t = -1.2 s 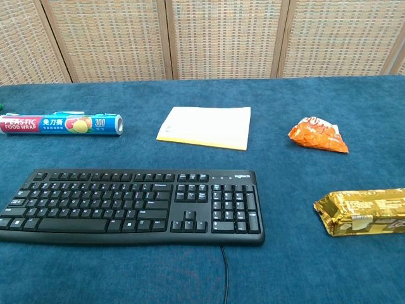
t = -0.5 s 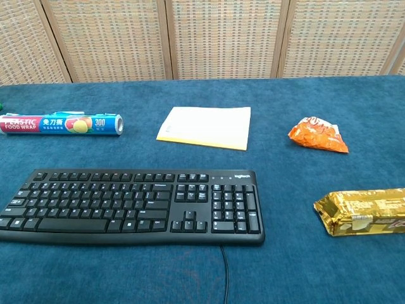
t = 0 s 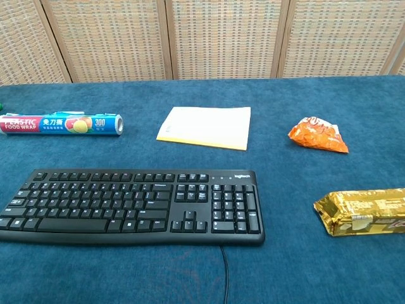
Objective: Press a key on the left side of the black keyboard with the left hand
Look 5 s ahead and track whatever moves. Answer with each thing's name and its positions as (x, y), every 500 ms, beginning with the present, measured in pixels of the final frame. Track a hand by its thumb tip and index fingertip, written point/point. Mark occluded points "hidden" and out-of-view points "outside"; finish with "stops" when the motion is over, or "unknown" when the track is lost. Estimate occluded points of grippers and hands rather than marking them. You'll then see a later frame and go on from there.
left robot hand: outside outside outside outside (2, 140)/(35, 124) (11, 164)/(53, 152) (24, 177)/(63, 167) (33, 181)/(69, 171) (36, 183)/(71, 174) (38, 183)/(73, 175) (40, 177)/(75, 165)

